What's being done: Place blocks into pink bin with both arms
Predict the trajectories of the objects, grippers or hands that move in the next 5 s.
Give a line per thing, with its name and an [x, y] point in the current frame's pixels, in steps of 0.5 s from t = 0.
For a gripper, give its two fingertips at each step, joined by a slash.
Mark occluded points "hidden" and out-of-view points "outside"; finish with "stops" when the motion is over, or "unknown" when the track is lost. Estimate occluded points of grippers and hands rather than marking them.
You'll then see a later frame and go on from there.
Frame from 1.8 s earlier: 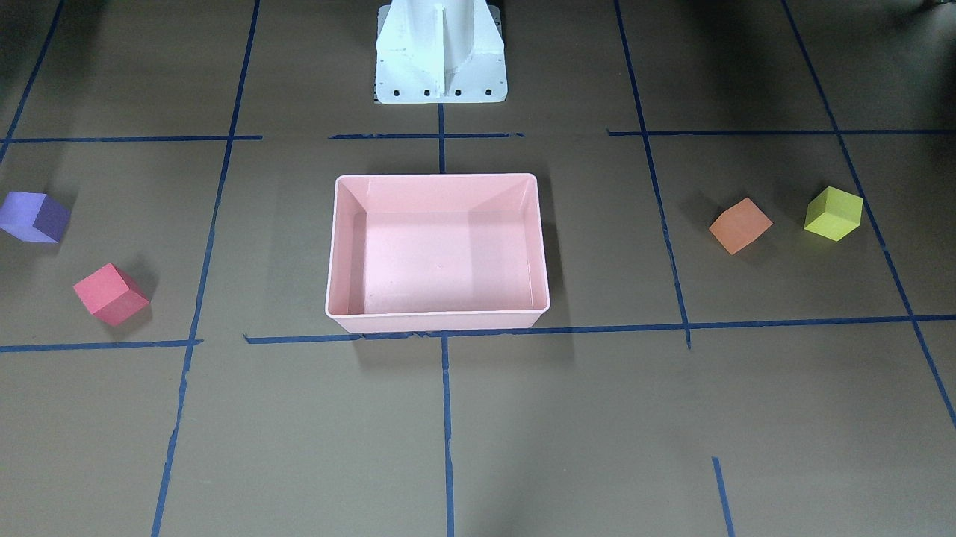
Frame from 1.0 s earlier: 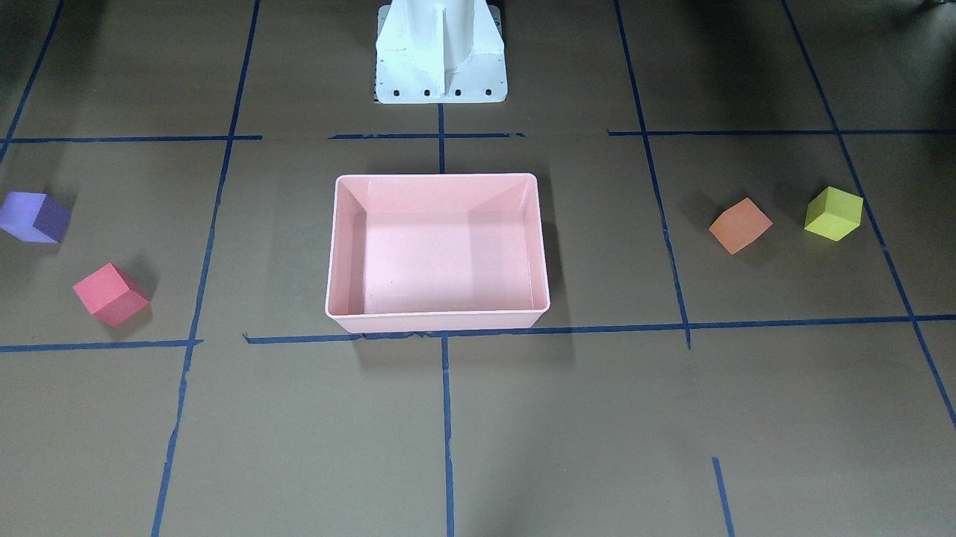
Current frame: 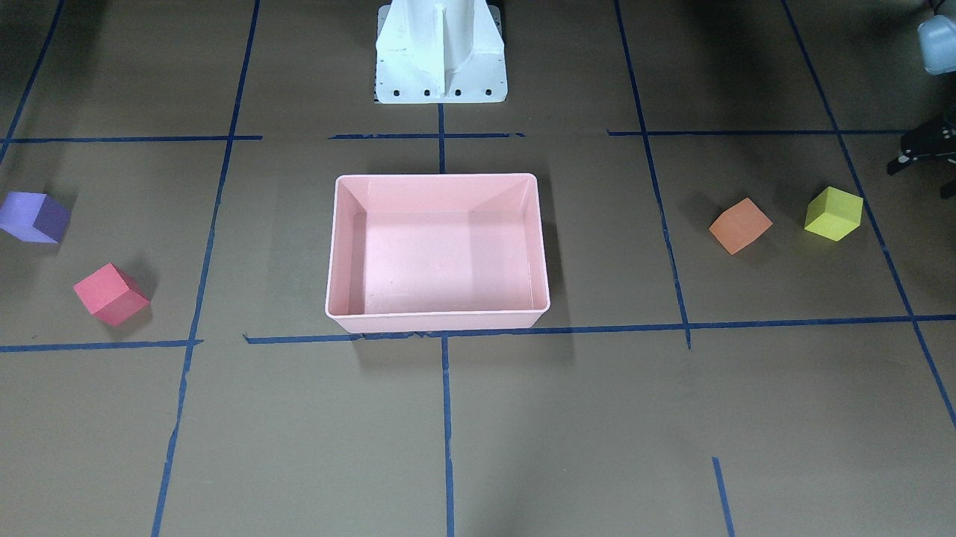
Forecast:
yellow block: [834, 213] [834, 213] [834, 213] [833, 215] [831, 219] [825, 224] [720, 225] [630, 229] [564, 240] [498, 251] [481, 254]
robot's left gripper: [939, 194]/[889, 172] [904, 214]/[855, 193] [873, 222]/[827, 202] [860, 223]/[815, 204] [839, 223]/[810, 211] [844, 232]/[814, 219] [795, 238]/[760, 230] [605, 215]/[572, 212] [529, 189]/[493, 187] [537, 196]/[479, 197] [559, 196]/[501, 194]

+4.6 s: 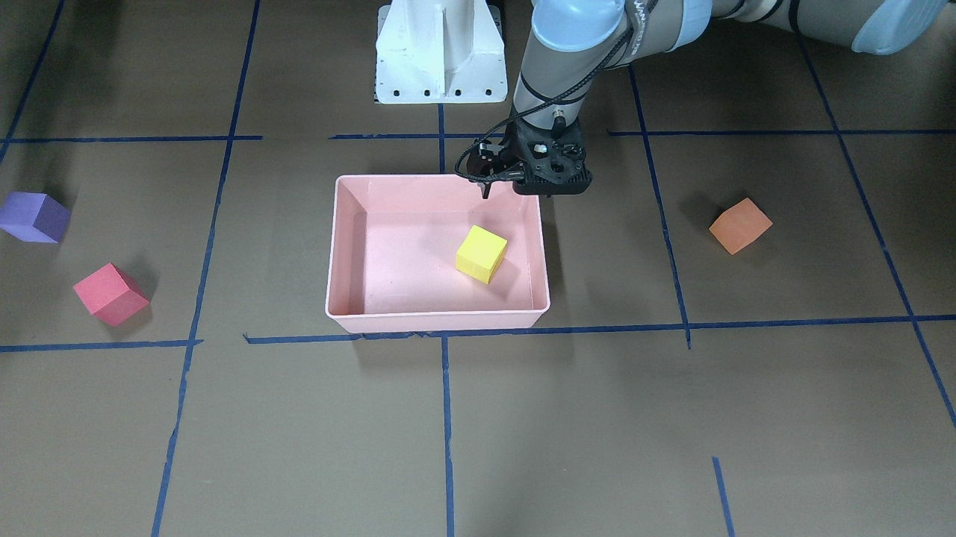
red block: [111, 294] [111, 294] [111, 294] [112, 294] [114, 295] [140, 283] [207, 250] [274, 217] [325, 206] [349, 231] [373, 256]
robot's left gripper: [542, 197]/[484, 199] [561, 196]/[504, 193] [565, 197]/[507, 195] [566, 198]/[508, 195] [567, 198]/[509, 195] [616, 212]/[557, 206] [734, 229]/[674, 214] [794, 222]/[736, 203] [802, 219]/[746, 197] [792, 231]/[741, 203] [790, 246]/[744, 214]
robot's right gripper: outside outside [93, 252]/[36, 289] [110, 260]/[57, 296] [125, 276]/[77, 308] [136, 281]/[99, 301] [173, 261]/[134, 276] [266, 211]/[226, 215] [363, 189]/[318, 185] [375, 179]/[314, 174] [361, 175]/[299, 172]

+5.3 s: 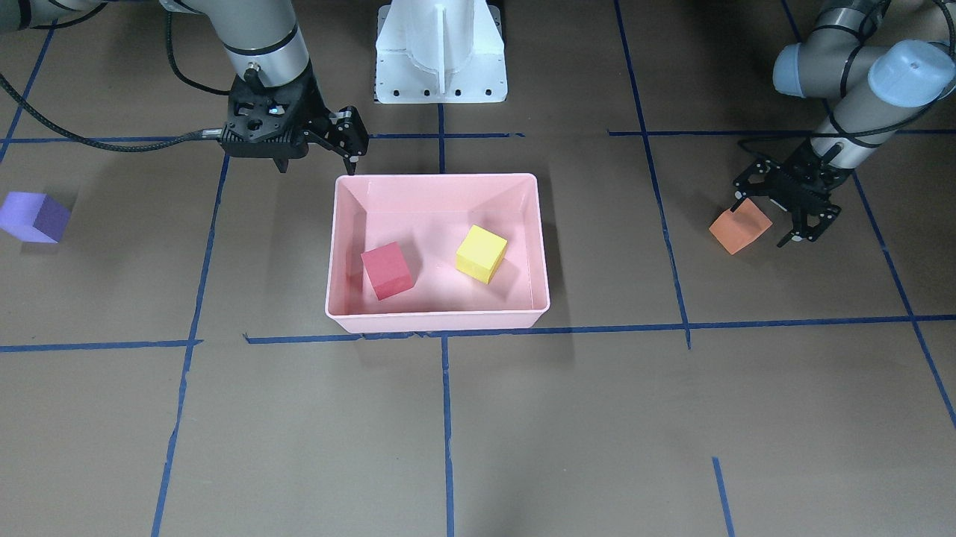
orange block: [739, 225] [730, 227] [721, 229] [710, 231] [603, 219] [496, 206] [440, 239] [424, 258] stops
robot's left gripper: [778, 245]/[735, 213] [758, 241]/[719, 209] [737, 235]/[712, 213] [718, 245]/[688, 224] [622, 232]/[583, 220] [501, 207]/[460, 204] [470, 201]/[406, 200] [471, 201]/[407, 200] [473, 199]/[409, 198] [480, 199]/[417, 198] [481, 199]/[417, 198]
robot's right gripper: [352, 173]/[289, 171] [346, 173]/[284, 170] [341, 173]/[279, 172] [285, 182]/[218, 190] [136, 193]/[62, 215] [14, 174]/outside outside outside [3, 186]/outside [37, 205]/outside [51, 208]/outside

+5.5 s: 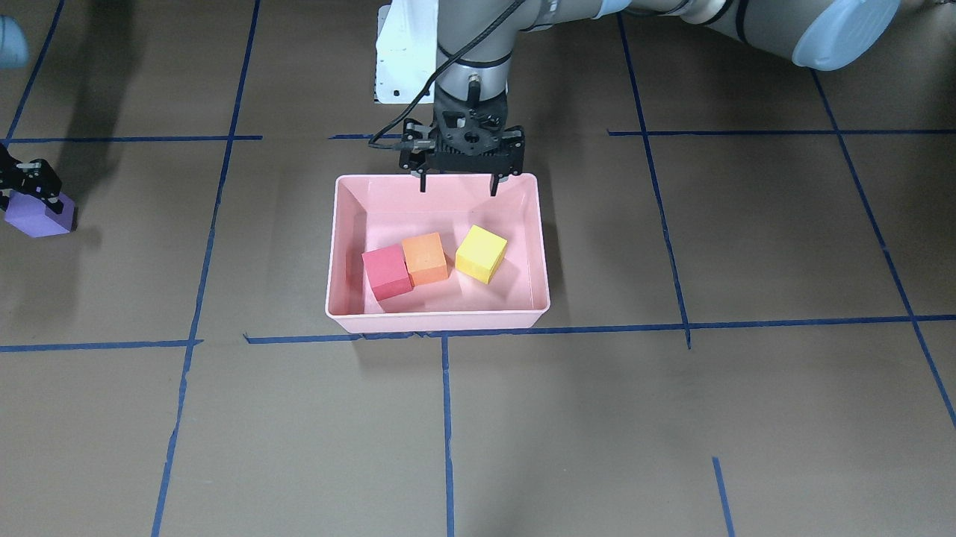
purple block: [39, 212] [70, 214] [130, 206] [245, 181] [330, 185] [402, 202] [436, 218] stops
robot's left gripper: [491, 198]/[427, 194] [632, 213]/[565, 202] [875, 236]/[800, 219] outside outside outside outside outside outside outside outside
robot's right gripper: [57, 211]/[20, 215] [95, 211]/[55, 217] [165, 207]/[120, 211] [272, 183]/[228, 184] [373, 173]/[332, 171] [425, 185]/[381, 180] [414, 185]/[352, 181] [300, 206]/[230, 211] [125, 239]/[44, 257] outside outside

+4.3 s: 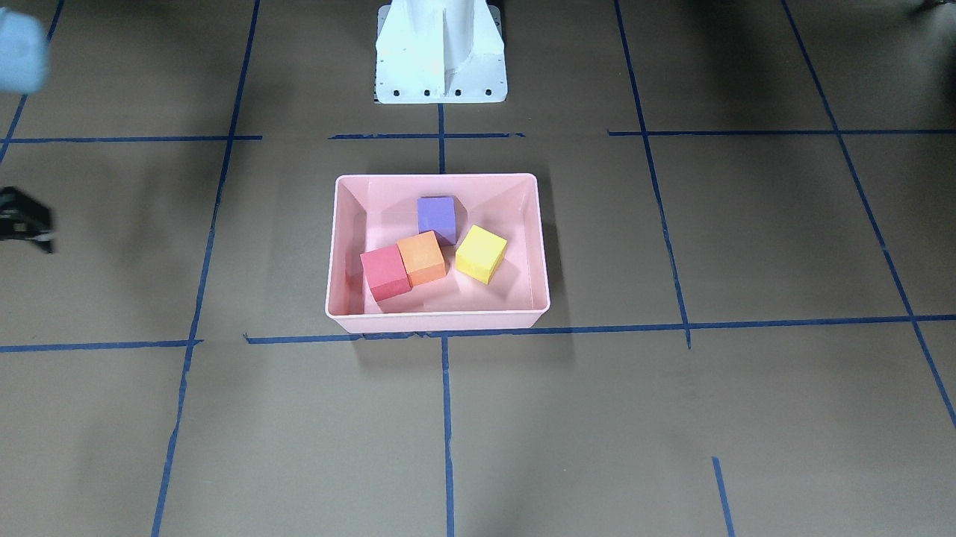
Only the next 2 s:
robot's right gripper: [14, 245]/outside outside outside stops

